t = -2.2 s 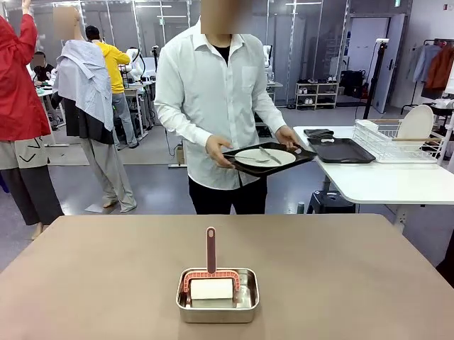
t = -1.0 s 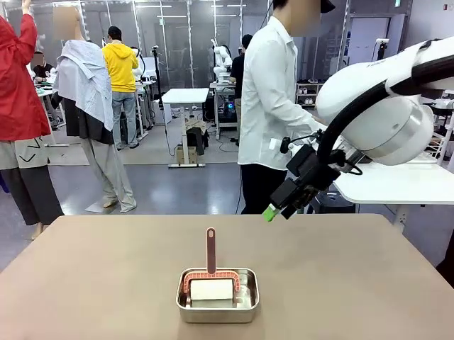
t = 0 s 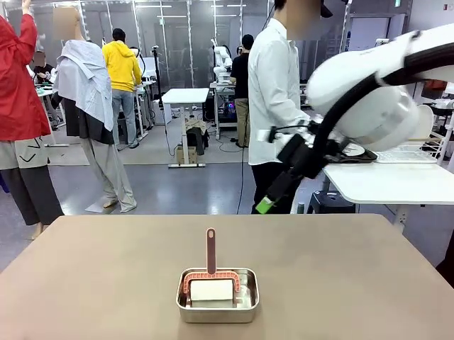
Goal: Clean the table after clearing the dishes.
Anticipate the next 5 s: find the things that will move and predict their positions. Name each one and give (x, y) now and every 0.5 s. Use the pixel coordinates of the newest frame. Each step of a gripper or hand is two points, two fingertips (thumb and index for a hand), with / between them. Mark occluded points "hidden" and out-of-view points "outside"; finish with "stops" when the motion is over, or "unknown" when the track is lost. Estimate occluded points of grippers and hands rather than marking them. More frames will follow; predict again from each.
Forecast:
pink lint roller: (211, 275) (211, 275) (211, 275) (211, 275) (211, 275) (211, 275) (211, 275) (211, 275) (211, 274) (236, 241) (260, 229)
metal fork: (338, 152) (338, 152) (338, 152) hidden hidden hidden hidden hidden hidden (371, 124) hidden
human hand on the left: outside (340, 145)/(336, 148) (340, 148)/(335, 151) outside outside outside outside outside outside (375, 115)/(372, 120) (363, 125)/(360, 129)
robot's right gripper: (276, 205)/(262, 210) (232, 199)/(231, 213) (214, 207)/(215, 218) (210, 220)/(210, 230) (214, 236)/(211, 245) (216, 244)/(213, 251) (212, 252)/(212, 253) (211, 252)/(211, 253) (210, 251)/(209, 253) (224, 218)/(220, 219) (300, 209)/(293, 207)

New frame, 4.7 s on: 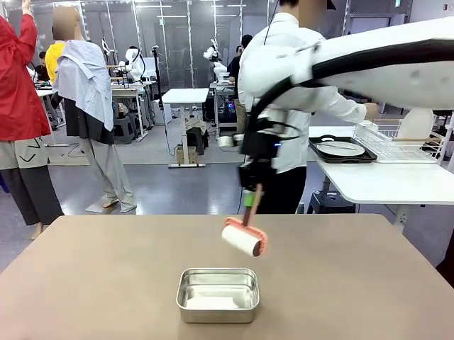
pink lint roller: (245, 227) (270, 231) (294, 234) (282, 242) (278, 249) (302, 252) (337, 253) (367, 244) (396, 233) (406, 222) (407, 222)
metal knife: (339, 147) hidden hidden hidden (333, 101) (331, 101) (333, 101) (344, 102) (357, 105) (367, 119) hidden
dark gray cloth: hidden hidden hidden hidden (328, 103) (329, 104) (329, 100) hidden hidden (310, 110) (315, 103)
human hand on the left: (375, 115)/(372, 120) (355, 131)/(351, 135) (336, 147)/(331, 149) outside (328, 103)/(327, 110) (323, 104)/(323, 110) (327, 103)/(326, 109) (340, 102)/(339, 108) (355, 103)/(354, 108) (367, 112)/(366, 119) (357, 129)/(353, 137)
robot's right gripper: (255, 204)/(250, 204) (312, 217)/(306, 213) (311, 221)/(305, 217) (299, 228)/(292, 224) (293, 238)/(287, 234) (316, 240)/(310, 236) (354, 239)/(348, 236) (385, 236)/(378, 233) (416, 231)/(407, 230) (418, 200)/(409, 200) (420, 203)/(411, 203)

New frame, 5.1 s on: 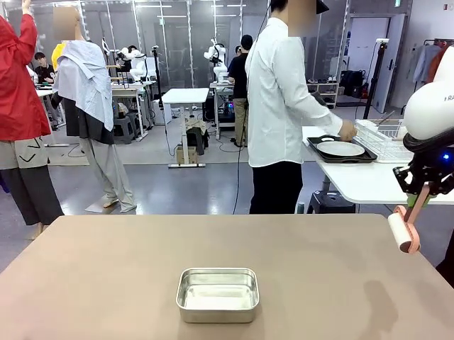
pink lint roller: (408, 222) (408, 222) (349, 208) (289, 193) (270, 216) (251, 240) (235, 259) (226, 266) (224, 269) (224, 271) (225, 273)
dark gray cloth: (316, 101) (321, 103) hidden hidden hidden hidden hidden hidden (340, 94) hidden hidden
human hand on the left: (354, 132)/(349, 140) (341, 151)/(336, 157) outside outside outside outside outside (331, 99)/(333, 104) (336, 96)/(338, 101) outside outside
robot's right gripper: (420, 203)/(411, 202) (420, 203)/(411, 202) (396, 184)/(388, 185) (297, 175)/(292, 181) (240, 224)/(239, 233) (246, 219)/(245, 227) (236, 239)/(236, 247) (226, 245)/(226, 252) (223, 252)/(223, 259) (226, 252)/(225, 260) (229, 241)/(228, 265)

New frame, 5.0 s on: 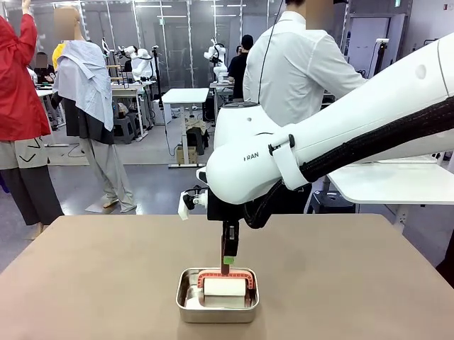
human hand on the left: outside outside outside outside outside (302, 169)/(296, 177) (277, 173)/(271, 179) (251, 177)/(245, 182) (218, 181)/(214, 187) (184, 186)/(182, 192) (191, 197)/(188, 204)
human hand on the right: outside outside outside outside outside outside outside (289, 169)/(292, 171) (271, 180)/(275, 185) (253, 192)/(257, 198) (266, 202)/(270, 208)
robot's right gripper: (229, 241)/(228, 265) (230, 239)/(229, 264) (231, 238)/(229, 263) (230, 238)/(229, 263) (231, 237)/(230, 262) (282, 194)/(270, 200) (396, 199)/(382, 181) outside outside stops

